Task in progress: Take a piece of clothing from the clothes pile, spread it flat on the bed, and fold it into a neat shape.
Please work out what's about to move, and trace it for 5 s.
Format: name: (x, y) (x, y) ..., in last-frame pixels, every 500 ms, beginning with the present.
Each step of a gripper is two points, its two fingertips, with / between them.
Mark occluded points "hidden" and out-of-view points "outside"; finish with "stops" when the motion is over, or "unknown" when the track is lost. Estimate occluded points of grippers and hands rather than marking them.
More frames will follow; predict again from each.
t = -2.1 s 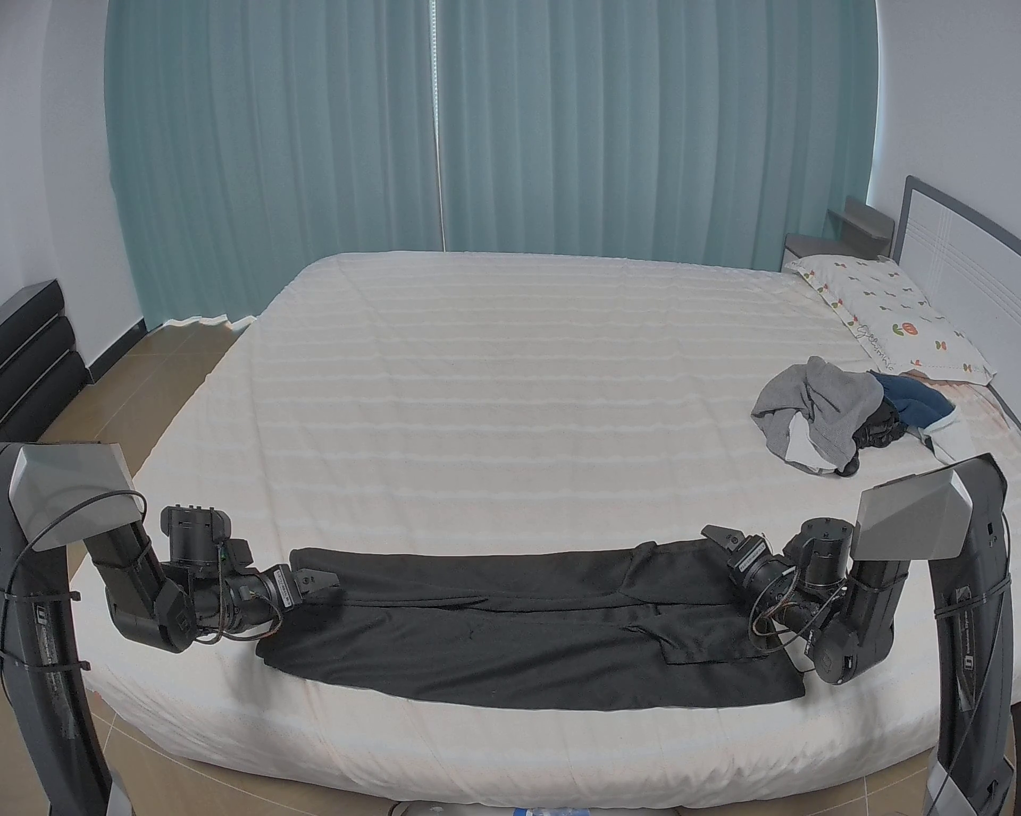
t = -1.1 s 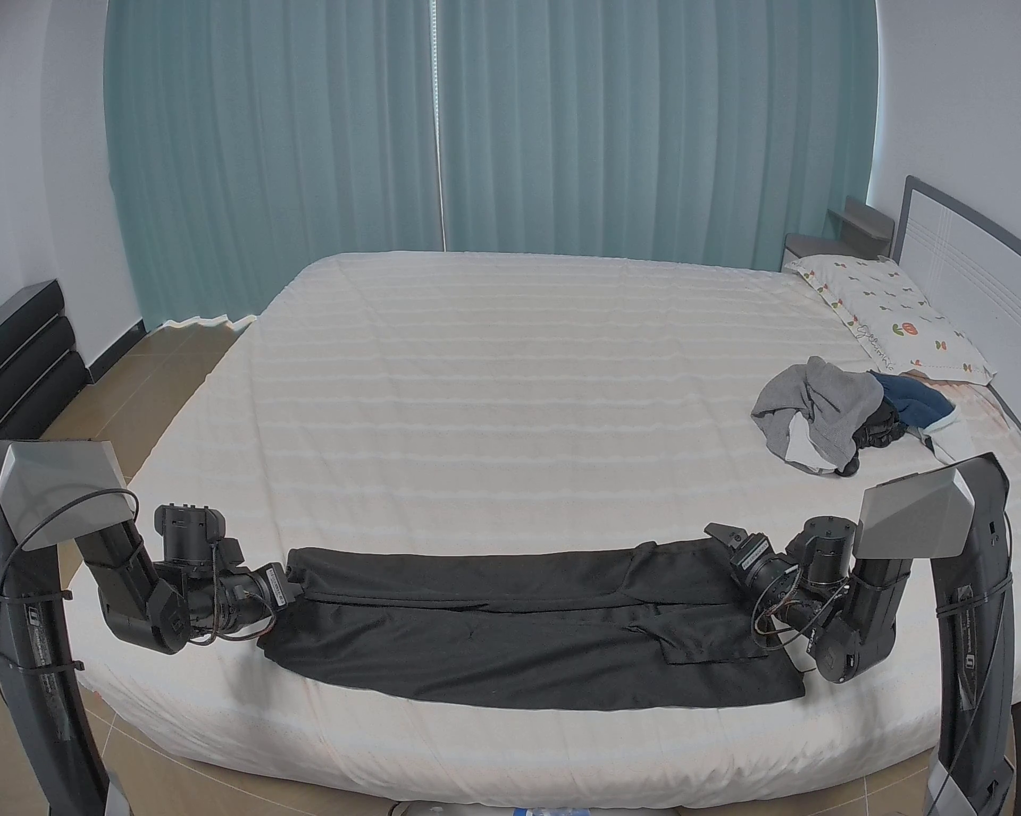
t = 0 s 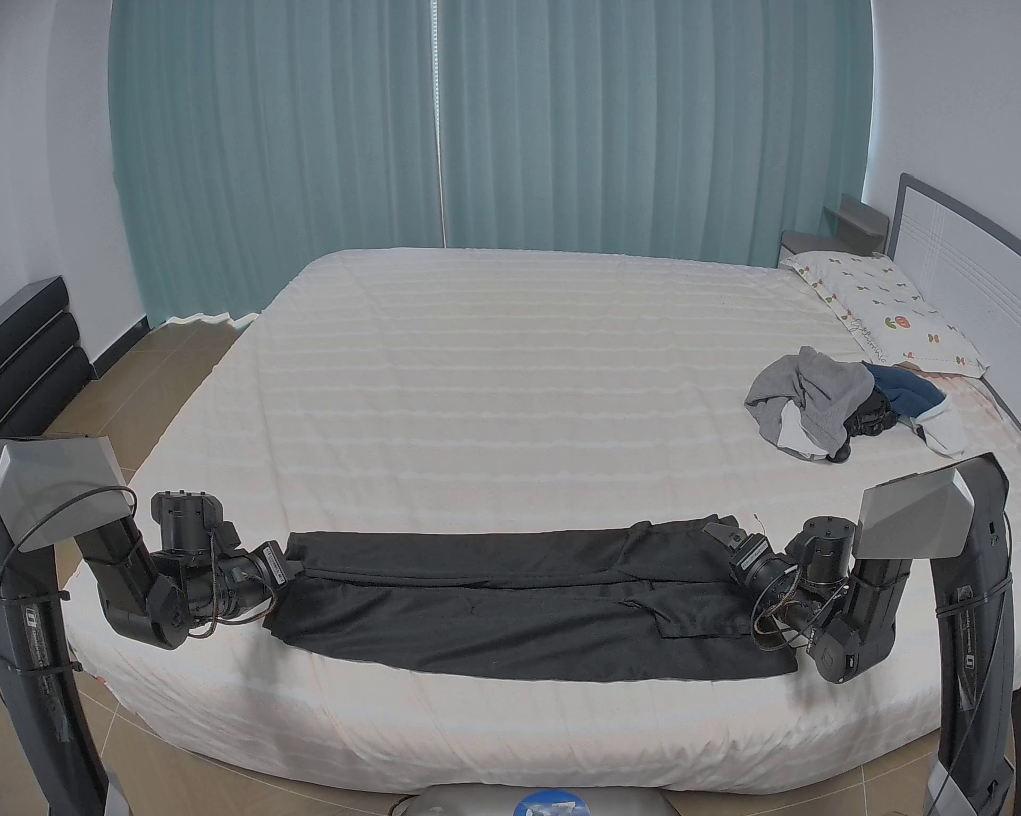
black trousers: (533, 602) (512, 606) (492, 609) (460, 614) (422, 620) (391, 622) (390, 610) (404, 600) (441, 593) (477, 586) (512, 585)
robot's left gripper: (297, 570)/(300, 568) (305, 562)/(308, 559) (327, 555)/(330, 553) (402, 553)/(406, 551) (453, 550)/(457, 548) (463, 566)/(486, 553) (405, 593)/(463, 547) (319, 578)/(357, 521) (296, 567)/(324, 507) (283, 571)/(308, 513) (284, 576)/(311, 520)
robot's right gripper: (711, 522)/(735, 568) (711, 521)/(735, 567) (711, 522)/(735, 567) (711, 522)/(735, 568) (711, 522)/(735, 568) (711, 522)/(735, 568) (711, 522)/(735, 568) (709, 524)/(733, 569) (689, 527)/(721, 566) (616, 532)/(673, 552) (594, 522)/(661, 538)

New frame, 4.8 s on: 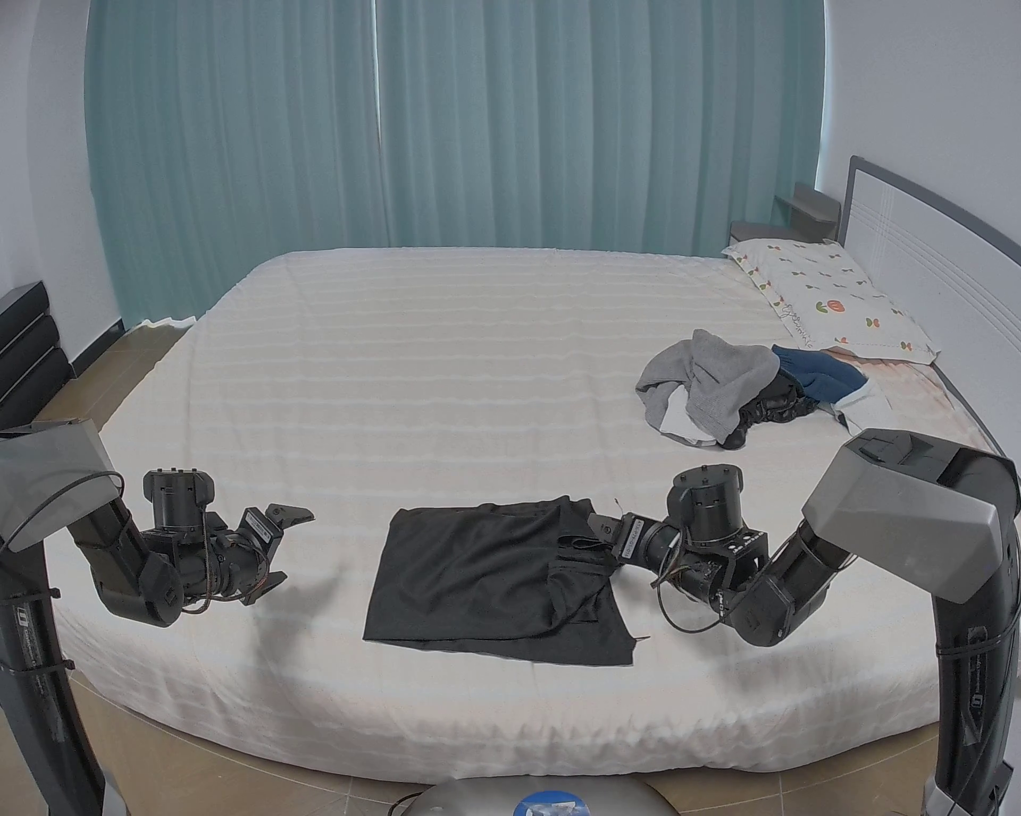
black trousers: (499, 582) (531, 590) (531, 590) (531, 590) (532, 594) (532, 603) (533, 608) stops
robot's right gripper: (598, 509)/(661, 529) (594, 536)/(663, 547) (594, 562)/(665, 567) (638, 614)/(709, 611) (640, 590)/(706, 596) (603, 521)/(662, 547) (548, 543)/(607, 568) (567, 527)/(625, 553) (614, 484)/(664, 521) (621, 498)/(666, 537) (648, 524)/(650, 526)

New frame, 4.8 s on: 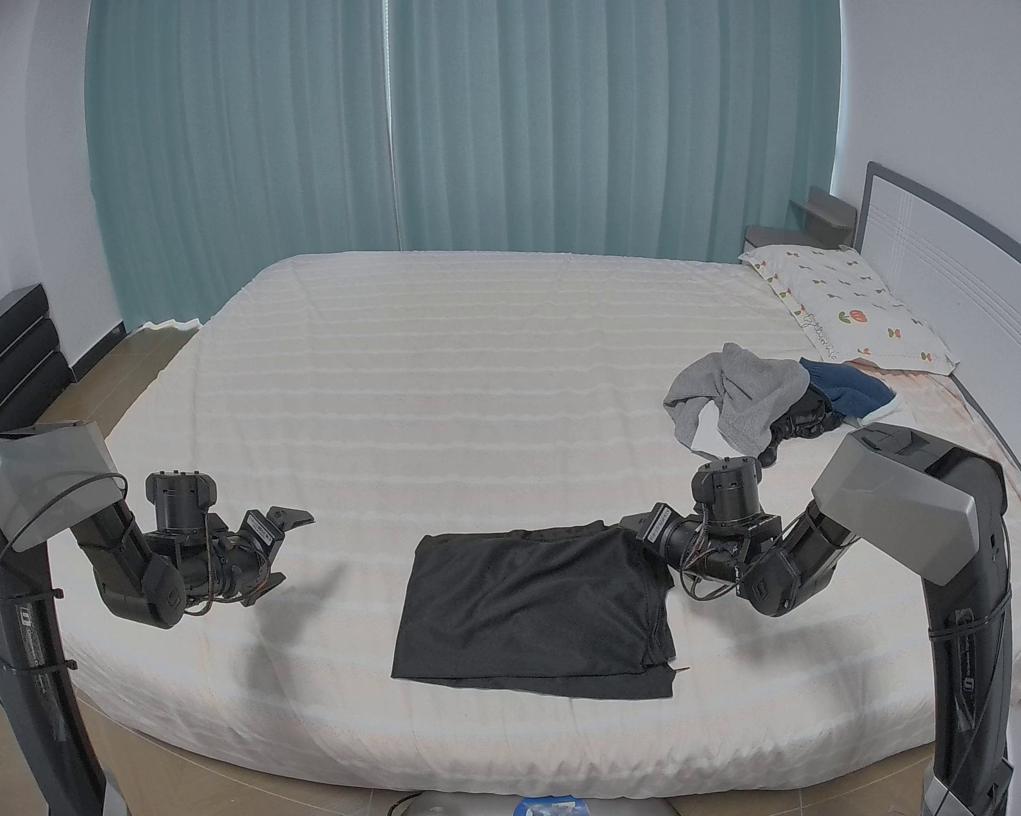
black trousers: (534, 612) (537, 611) (538, 610) (538, 599) (538, 587) (538, 587) (543, 588) (545, 588) (547, 597) (549, 631) (549, 631)
robot's right gripper: (629, 515)/(656, 537) (661, 520)/(663, 522) (648, 514)/(685, 547) (648, 564)/(691, 601) (634, 579)/(679, 612) (664, 612)/(667, 613) (679, 621)/(681, 622) (681, 633)/(691, 636) (661, 559)/(706, 591) (646, 524)/(685, 563) (665, 548)/(667, 550)

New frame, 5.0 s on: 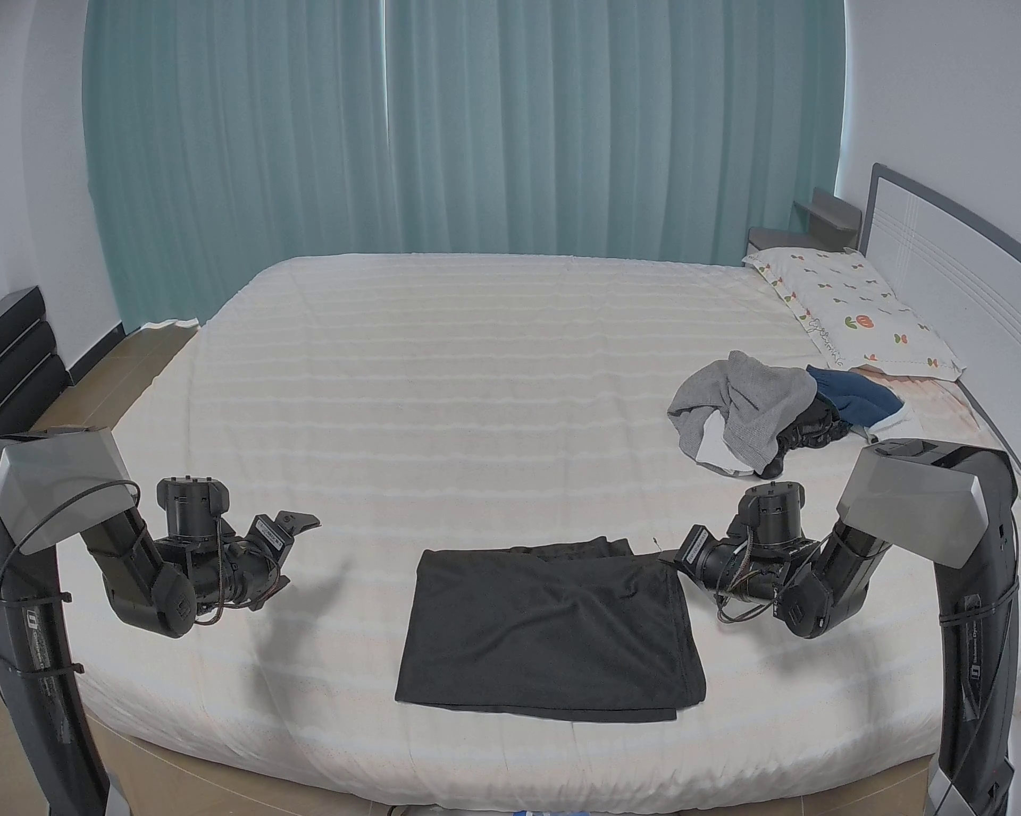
robot's left gripper: (287, 579)/(316, 523) (288, 575)/(317, 520) (342, 566)/(379, 515) (387, 568)/(434, 529) (414, 569)/(464, 533) (429, 551)/(432, 549) (418, 548)/(420, 546) (413, 553)/(416, 551) (394, 568)/(436, 536) (374, 588)/(424, 548) (370, 603)/(415, 557)
robot's right gripper: (665, 548)/(667, 550) (676, 541)/(678, 543) (677, 535)/(679, 537) (677, 538)/(679, 540) (676, 535)/(678, 537) (676, 534)/(678, 537) (677, 529)/(678, 531) (673, 529)/(674, 531) (661, 515)/(687, 550) (665, 507)/(695, 551) (675, 536)/(707, 581)

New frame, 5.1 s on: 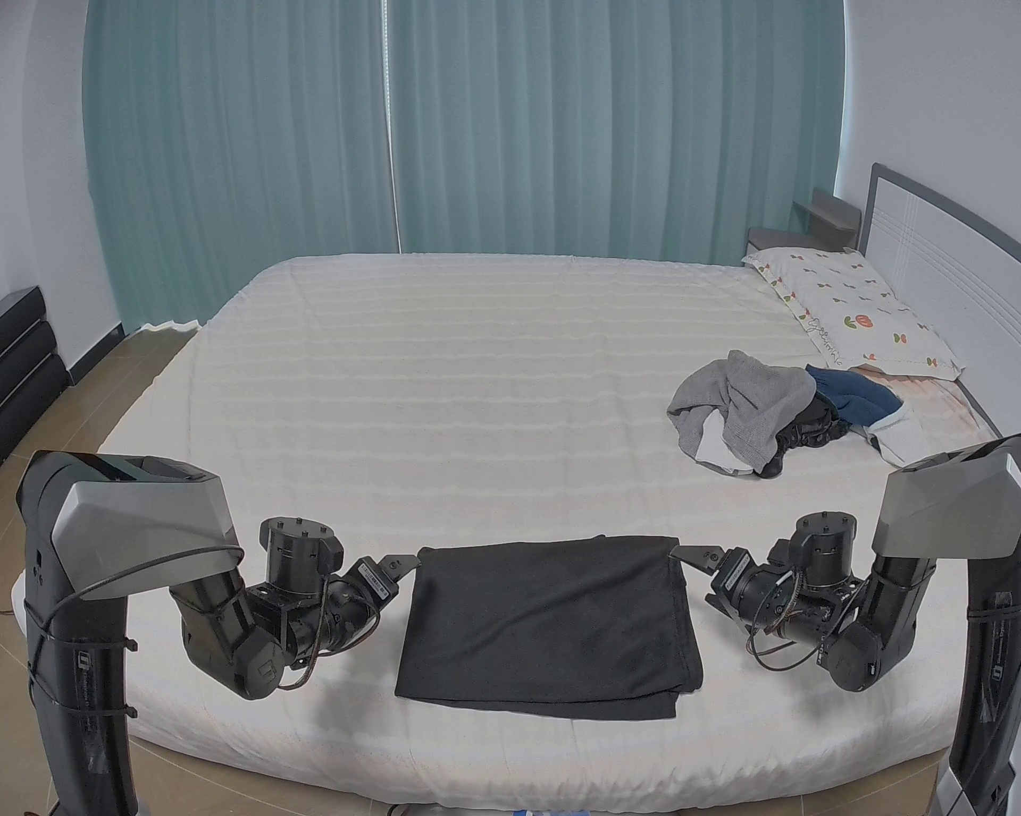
black trousers: (549, 628) (549, 610) stops
robot's left gripper: (369, 609)/(414, 563) (368, 615)/(414, 570) (369, 616)/(415, 572) (369, 616)/(416, 573) (369, 616)/(416, 572) (371, 616)/(417, 572) (394, 586)/(443, 549) (415, 580)/(468, 550) (434, 578)/(455, 567) (427, 585)/(431, 583) (426, 582)/(430, 580)
robot's right gripper: (677, 546)/(709, 590) (669, 568)/(704, 611) (654, 601)/(697, 634) (681, 642)/(684, 643) (687, 645)/(690, 646) (672, 618)/(720, 641) (684, 565)/(717, 605) stops

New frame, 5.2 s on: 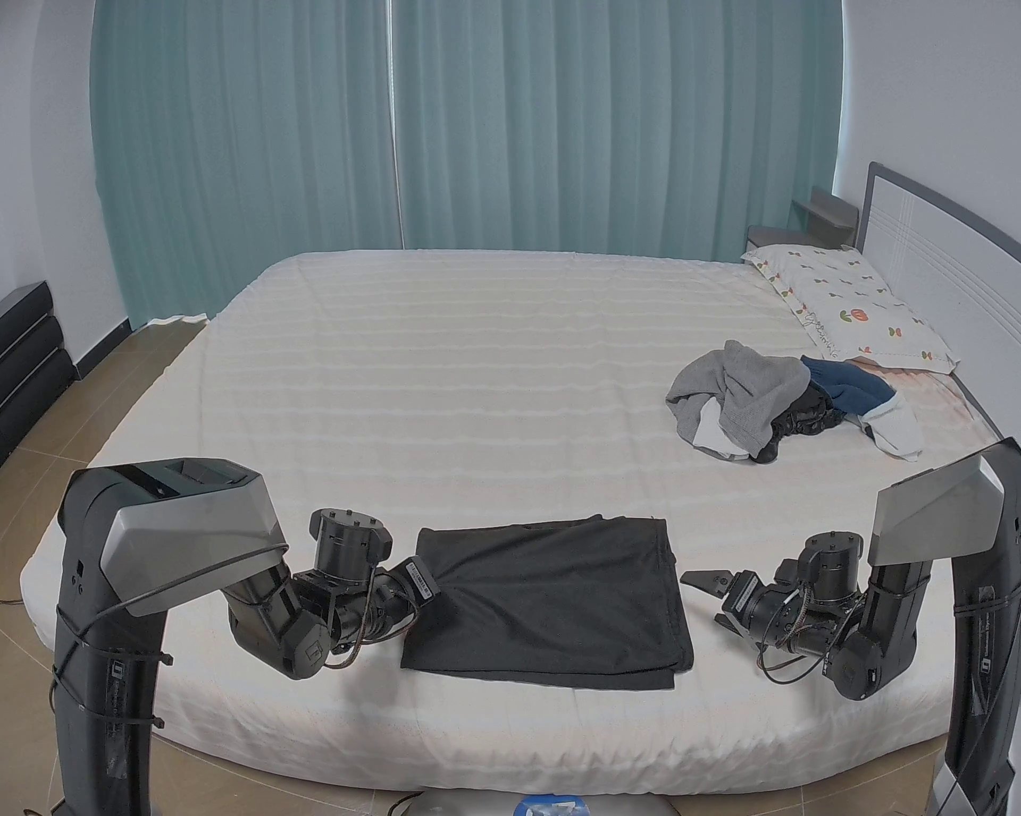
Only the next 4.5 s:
black trousers: (547, 604) (548, 607) (549, 609) (550, 612) (560, 620) stops
robot's left gripper: (424, 584)/(428, 582) (420, 588)/(423, 585) (419, 589)/(422, 586) (420, 596)/(424, 594) (428, 608)/(431, 606) (398, 621)/(457, 587) (378, 589)/(437, 554) (325, 565)/(388, 532) (227, 535)/(297, 499) (69, 580)/(125, 555)
robot's right gripper: (685, 571)/(717, 610) (684, 571)/(716, 610) (685, 568)/(716, 607) (685, 569)/(717, 608) (684, 571)/(716, 610) (683, 572)/(715, 611) (678, 568)/(714, 607) (727, 530)/(775, 565) (826, 497)/(881, 524) (968, 521)/(1013, 539)

